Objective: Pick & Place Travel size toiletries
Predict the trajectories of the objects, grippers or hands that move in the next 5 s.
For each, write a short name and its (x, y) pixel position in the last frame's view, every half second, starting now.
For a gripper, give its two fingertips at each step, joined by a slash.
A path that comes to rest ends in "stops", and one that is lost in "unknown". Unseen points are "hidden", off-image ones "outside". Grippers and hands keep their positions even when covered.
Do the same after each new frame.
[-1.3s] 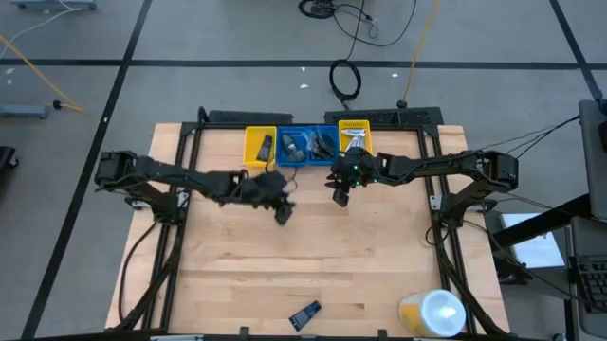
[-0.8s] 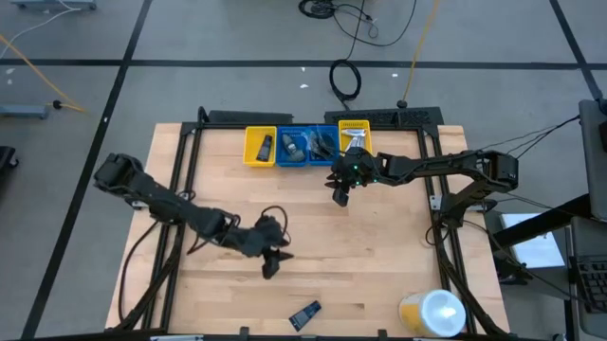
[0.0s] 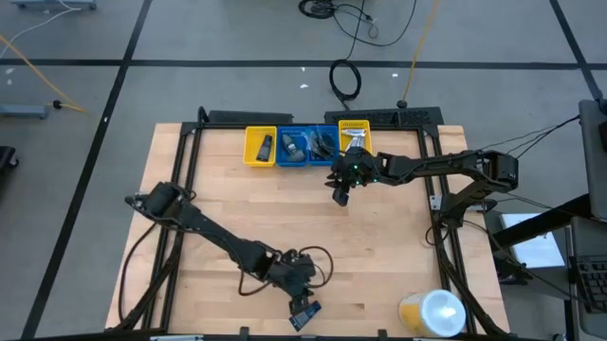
dark toiletry tube: (304, 315) (304, 315) (304, 315) (302, 315) (298, 306) (285, 265) (271, 224) (255, 184) (254, 145) stops
robot's left gripper: (310, 282)/(313, 294) (313, 292)/(316, 303) (314, 297)/(318, 307) (317, 303)/(320, 313) (310, 302)/(312, 308) (305, 278)/(307, 284) (292, 233)/(295, 240) (278, 190)/(281, 196) (265, 155)/(269, 160) (264, 133)/(269, 137) (264, 125)/(268, 129)

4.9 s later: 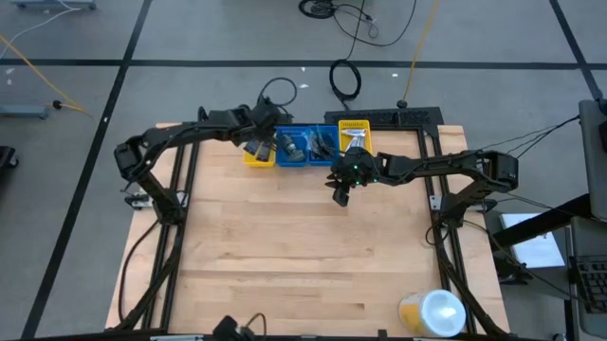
robot's left gripper: (266, 126)/(270, 129) (265, 126)/(270, 129) (260, 123)/(273, 130) (268, 146)/(279, 158) (256, 181)/(262, 197) (243, 191)/(246, 207) (241, 189)/(246, 205) stops
robot's right gripper: (326, 184)/(327, 178) (326, 184)/(327, 178) (325, 184)/(327, 179) (329, 179)/(330, 173) (357, 184)/(358, 178) (372, 192)/(373, 186) stops

